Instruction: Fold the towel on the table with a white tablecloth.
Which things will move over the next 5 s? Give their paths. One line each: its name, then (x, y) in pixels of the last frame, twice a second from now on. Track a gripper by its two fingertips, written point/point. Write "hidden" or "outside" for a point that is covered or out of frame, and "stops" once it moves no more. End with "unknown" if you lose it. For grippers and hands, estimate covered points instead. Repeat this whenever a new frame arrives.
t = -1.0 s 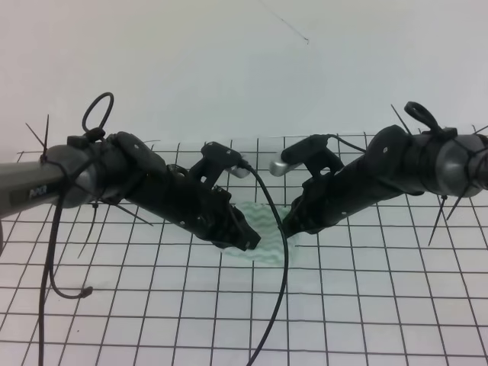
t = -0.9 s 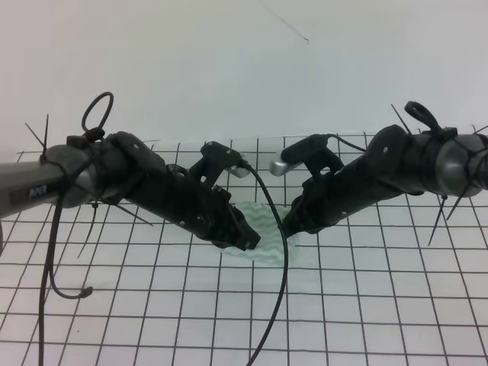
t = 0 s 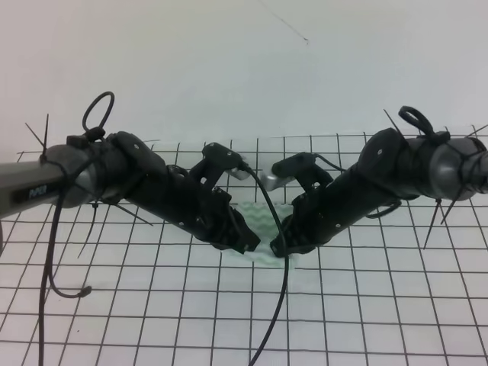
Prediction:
robot's left gripper: (259, 245)/(259, 245) (245, 173)/(246, 173) (138, 84)/(138, 84) (64, 196)/(64, 197) (74, 231)/(74, 231) (76, 235)/(76, 235) (34, 237)/(34, 237) outside outside stops
robot's right gripper: (271, 239)/(272, 239) (297, 119)/(297, 119) outside outside outside outside outside outside outside outside outside

